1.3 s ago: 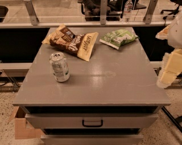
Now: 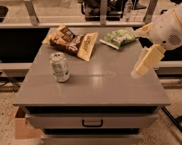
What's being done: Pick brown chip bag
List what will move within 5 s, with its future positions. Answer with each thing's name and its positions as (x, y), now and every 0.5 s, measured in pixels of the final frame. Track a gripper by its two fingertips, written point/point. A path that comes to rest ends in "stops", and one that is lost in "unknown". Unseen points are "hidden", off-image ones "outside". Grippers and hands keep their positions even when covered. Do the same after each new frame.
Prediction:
brown chip bag: (72, 42) (72, 42) (72, 42) (72, 42) (72, 42) (72, 42) (72, 42) (72, 42) (72, 42) (70, 42) (68, 42)
robot gripper: (135, 75)/(135, 33) (130, 73)/(133, 32) (125, 70)/(131, 31) (121, 66)/(129, 29) (113, 62)/(123, 27) (107, 65)/(118, 33) (98, 62)/(109, 32) (88, 59)/(98, 29) (79, 57)/(89, 29) (76, 58)/(85, 32) (75, 57)/(82, 34)

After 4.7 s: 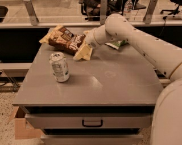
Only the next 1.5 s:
brown chip bag: (69, 42) (67, 42) (66, 41) (65, 39)
robot gripper: (75, 59)/(84, 33) (75, 57)/(82, 34) (75, 56)/(80, 35) (75, 51)/(80, 35)

